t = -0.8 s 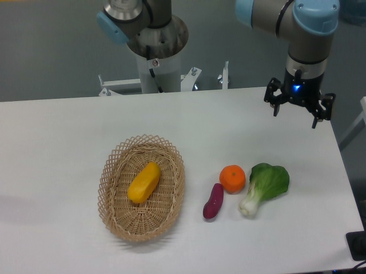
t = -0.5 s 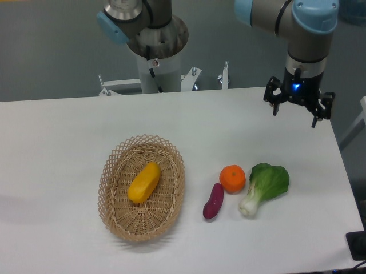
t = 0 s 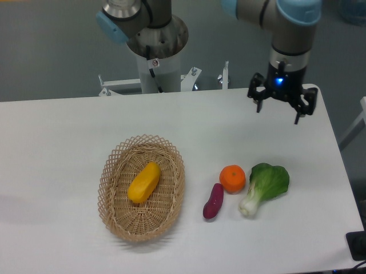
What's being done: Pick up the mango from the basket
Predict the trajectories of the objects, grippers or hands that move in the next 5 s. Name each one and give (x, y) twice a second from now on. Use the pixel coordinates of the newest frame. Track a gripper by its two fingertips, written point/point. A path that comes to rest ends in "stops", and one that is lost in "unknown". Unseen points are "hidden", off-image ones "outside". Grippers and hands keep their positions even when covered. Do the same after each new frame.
yellow mango: (144, 182) (144, 182) (144, 182) (144, 182) (144, 182) (144, 182) (148, 183) (185, 181) (224, 163) (262, 142) (289, 127)
gripper: (294, 122)/(259, 111) (243, 135)/(208, 128) (185, 166)/(152, 158) (159, 187)/(132, 176) (156, 188)/(130, 176) (154, 189)/(133, 179) (149, 188)/(137, 183) (191, 188)/(176, 184) (242, 159)/(225, 153) (282, 138)/(266, 132) (300, 130)/(283, 124)

